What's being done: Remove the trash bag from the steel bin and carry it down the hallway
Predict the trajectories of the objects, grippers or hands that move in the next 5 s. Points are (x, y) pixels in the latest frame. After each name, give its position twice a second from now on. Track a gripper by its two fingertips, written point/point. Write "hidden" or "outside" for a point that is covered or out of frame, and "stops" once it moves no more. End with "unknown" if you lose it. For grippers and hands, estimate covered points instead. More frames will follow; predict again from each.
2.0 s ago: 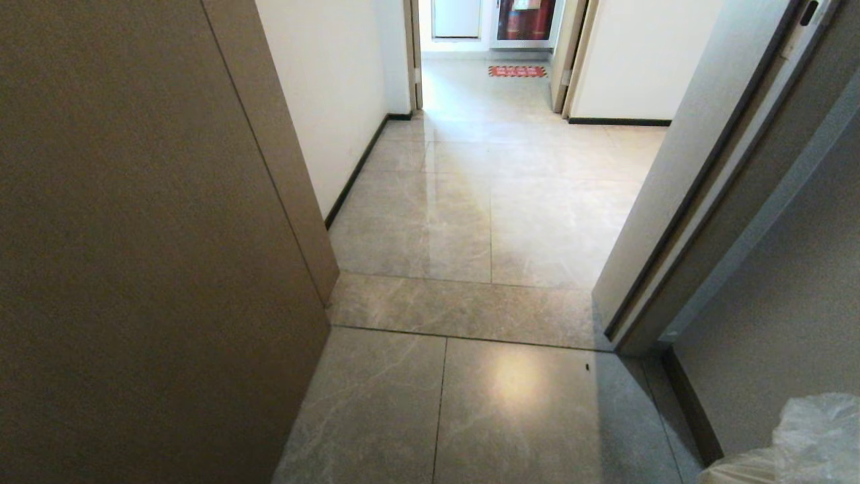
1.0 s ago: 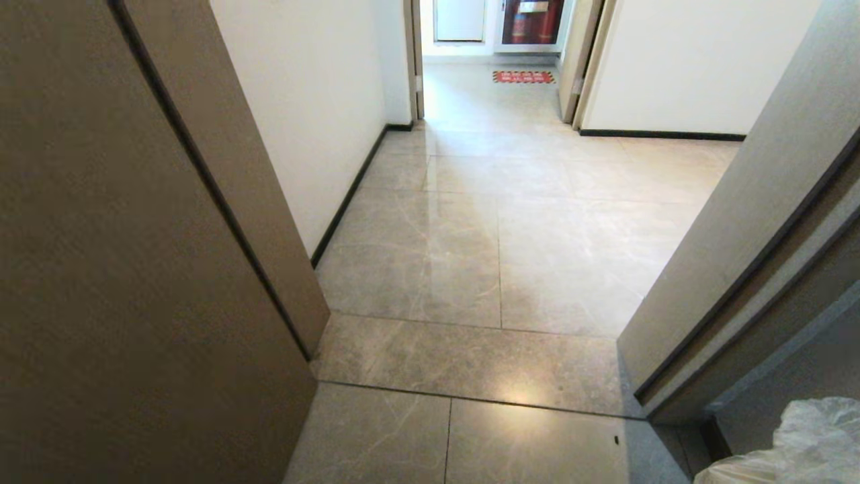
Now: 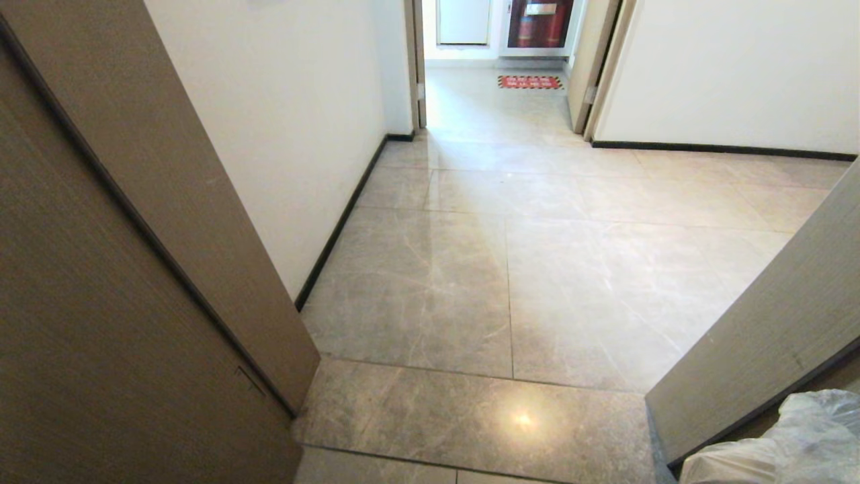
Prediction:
translucent plastic trash bag: (795, 449) (803, 459) (795, 452) (808, 454) stops

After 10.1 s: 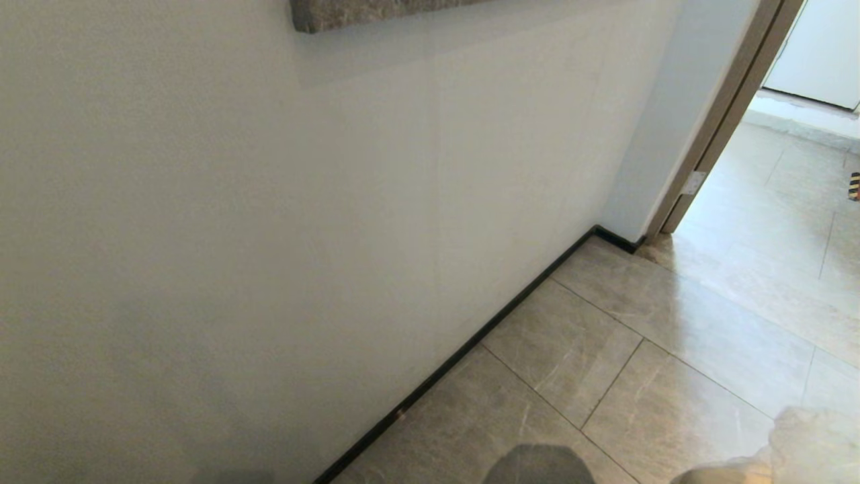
translucent plastic trash bag: (795, 456) (806, 456) (805, 457) (804, 457) (805, 456) (806, 456) (793, 456) (800, 454) (782, 450) (775, 447) (775, 443)

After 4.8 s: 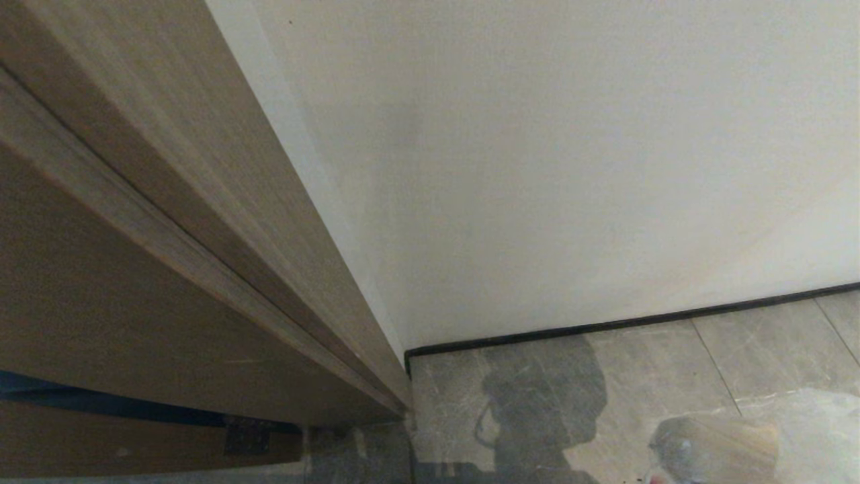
translucent plastic trash bag: (771, 445) (781, 441) (709, 390) (664, 401) (635, 392) (638, 386) stops
robot's right gripper: outside outside (758, 365)/(759, 365) (674, 363)/(675, 362) (626, 363)/(638, 356) (621, 372)/(655, 353) (697, 382)/(718, 373) (822, 444)/(824, 443) outside outside outside

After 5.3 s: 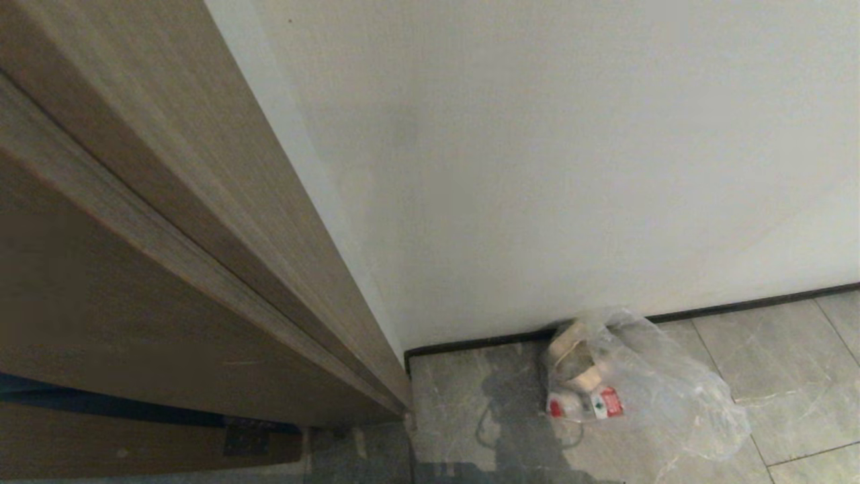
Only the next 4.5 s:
translucent plastic trash bag: (644, 384) (644, 384) (644, 384) (639, 391) (634, 405) (629, 426) (625, 440) (623, 450) stops

